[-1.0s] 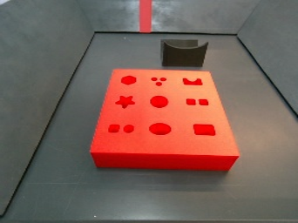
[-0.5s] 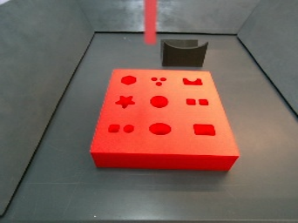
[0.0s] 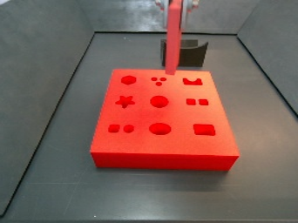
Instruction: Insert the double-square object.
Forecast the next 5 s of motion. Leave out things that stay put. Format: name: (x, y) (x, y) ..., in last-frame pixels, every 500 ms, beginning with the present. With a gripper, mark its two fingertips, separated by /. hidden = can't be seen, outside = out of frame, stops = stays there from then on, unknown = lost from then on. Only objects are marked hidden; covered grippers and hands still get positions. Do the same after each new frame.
red double-square peg: (173, 37) (175, 45) (181, 47) (190, 52) (200, 58) (207, 64) (205, 69) (202, 71) (204, 74) (203, 80) (201, 86)
gripper: (187, 26)/(162, 25) (186, 39)/(166, 34) (190, 42)/(174, 35) (198, 45)/(186, 36) (209, 51)/(201, 42) (209, 61)/(203, 50) (211, 70)/(207, 58) (204, 70)/(201, 58) (205, 71)/(202, 59) (204, 76)/(200, 64) (204, 82)/(199, 70)

